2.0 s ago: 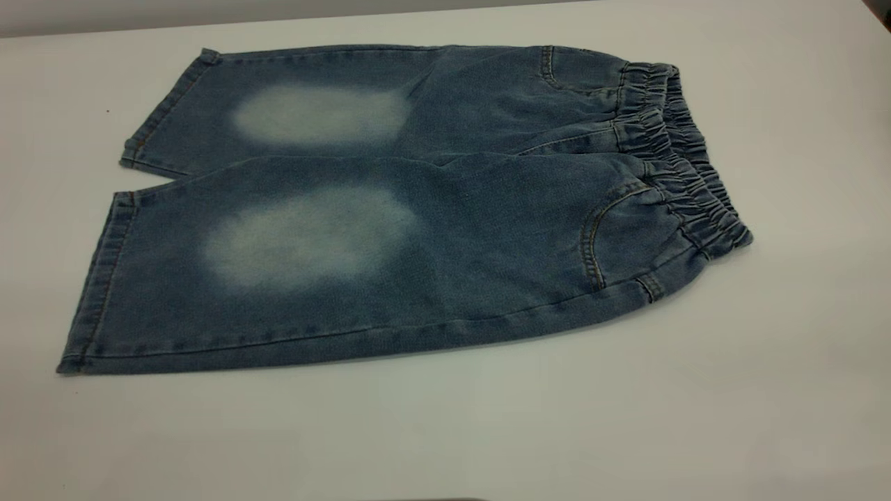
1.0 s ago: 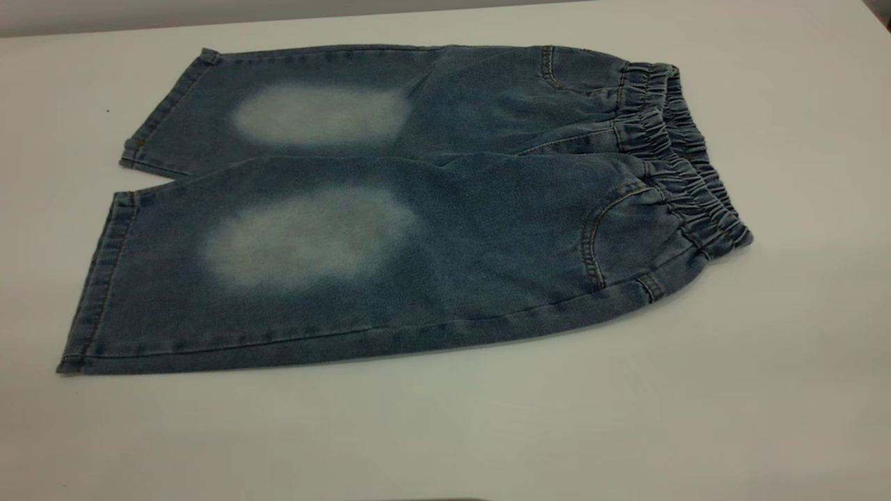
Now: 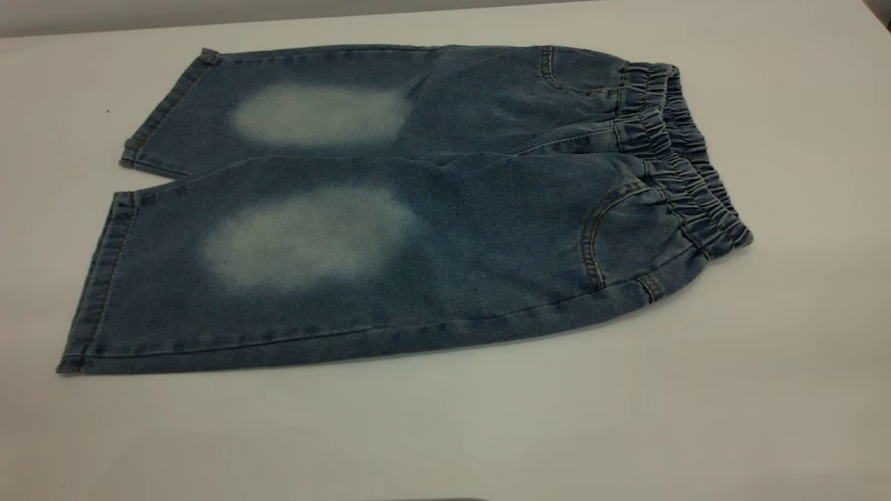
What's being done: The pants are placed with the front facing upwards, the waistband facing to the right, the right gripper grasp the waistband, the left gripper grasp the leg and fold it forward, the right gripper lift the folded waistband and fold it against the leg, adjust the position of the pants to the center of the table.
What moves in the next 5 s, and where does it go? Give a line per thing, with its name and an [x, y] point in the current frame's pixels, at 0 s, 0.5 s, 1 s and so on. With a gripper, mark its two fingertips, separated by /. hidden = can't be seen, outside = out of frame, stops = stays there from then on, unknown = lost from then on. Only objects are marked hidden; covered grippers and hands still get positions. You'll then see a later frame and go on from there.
robot's right gripper: outside outside outside outside outside [748, 65]/[805, 124] [705, 177]/[757, 228] [689, 223]/[738, 268] [679, 214]/[726, 254] [637, 196]/[673, 236] [661, 139]/[685, 189]

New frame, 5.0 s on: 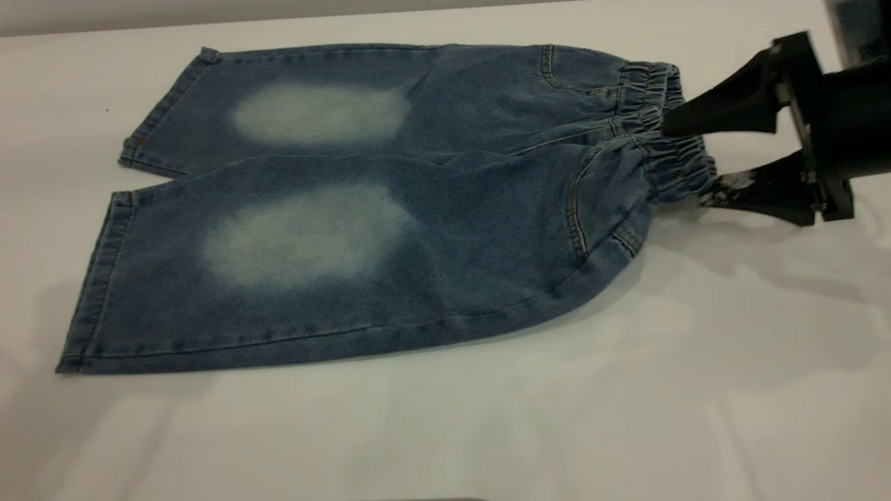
blue denim pants: [387, 195] [389, 196] [391, 198] [391, 198] [392, 197] [394, 196] [394, 195] [394, 195] [394, 195] [399, 191] [406, 187]
robot's left gripper: outside outside outside outside outside [43, 70]/[98, 38] [48, 266]/[113, 248] [60, 354]/[127, 338] [58, 366]/[125, 353] [58, 376]/[126, 364] [85, 369]/[97, 367]
robot's right gripper: [661, 139]/[685, 189] [683, 167]/[713, 213] [681, 168]/[711, 215] [659, 192]/[691, 237] [677, 239]/[681, 244] [685, 201]/[687, 204] [687, 192]/[689, 195] stops

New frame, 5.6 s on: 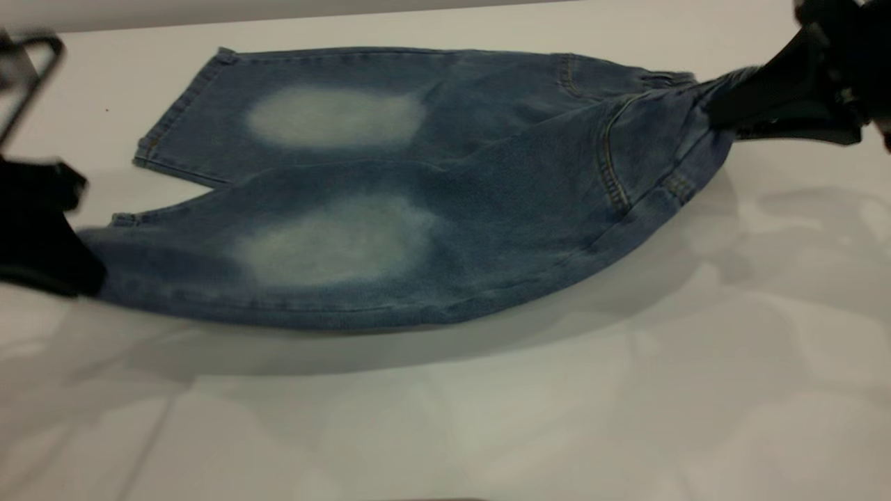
blue denim pants: [415, 181] [440, 182] [463, 155] [501, 140] [516, 131] [524, 125] [528, 116] [524, 118] [518, 123] stops
robot's left gripper: [87, 310]/[93, 309] [47, 172]/[53, 171] [89, 126]/[95, 125] [216, 73]/[221, 73] [270, 47]/[274, 47] [288, 66]/[292, 66] [282, 50]/[286, 50] [279, 72]/[298, 76] [275, 30]/[321, 31] [274, 13]/[318, 9] [274, 23]/[318, 18]
robot's right gripper: [704, 130]/[706, 133] [740, 124]/[742, 127] [784, 131]/[788, 134] [762, 106]/[766, 109] [766, 85]/[770, 87] [752, 63]/[787, 79] outside/[809, 12] outside/[766, 23] [736, 37]/[787, 80] [758, 144]/[815, 181] [787, 138]/[824, 187]

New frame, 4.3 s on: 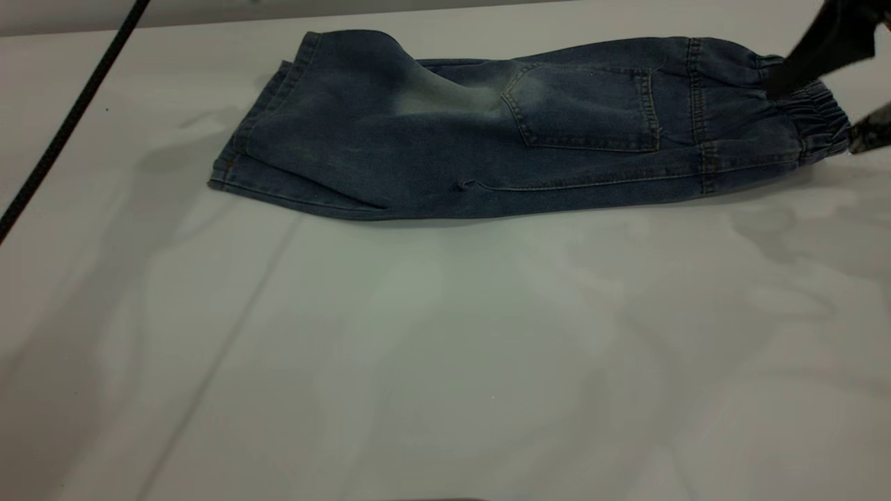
blue denim pants: [515, 125] [515, 125] [515, 125] [512, 125] [499, 125] [476, 123] [454, 122] [446, 124] [445, 125] [429, 121] [405, 115]
robot's left gripper: outside [274, 22]/[318, 16] [274, 23]/[318, 17] [334, 33]/[378, 31] [486, 72]/[529, 84] [510, 139]/[546, 168] [508, 134]/[544, 162] [418, 10]/[460, 40] outside/[320, 15] [281, 96]/[326, 111] [287, 103]/[332, 116]
robot's right gripper: [766, 110]/[824, 147] [759, 166]/[808, 208] [784, 127]/[813, 178] [776, 128]/[784, 144] [779, 74]/[780, 79] [752, 33]/[753, 38] outside outside outside outside outside

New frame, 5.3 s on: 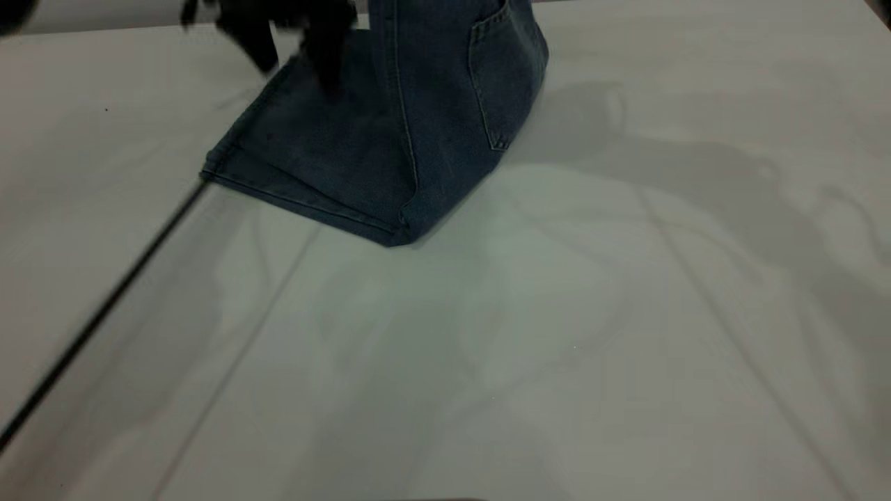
blue denim pants: [391, 111] [380, 115] [364, 127] [355, 129] [355, 129] [355, 129] [383, 137] [421, 146] stops
robot's left gripper: [288, 75]/[335, 87] outside outside outside outside [293, 66]/[302, 91] [321, 137]/[339, 162] [404, 166]/[451, 185] [377, 39]/[427, 65] outside outside
robot's right gripper: outside outside [295, 30]/[307, 36] [277, 12]/[332, 45] outside outside outside outside outside outside outside

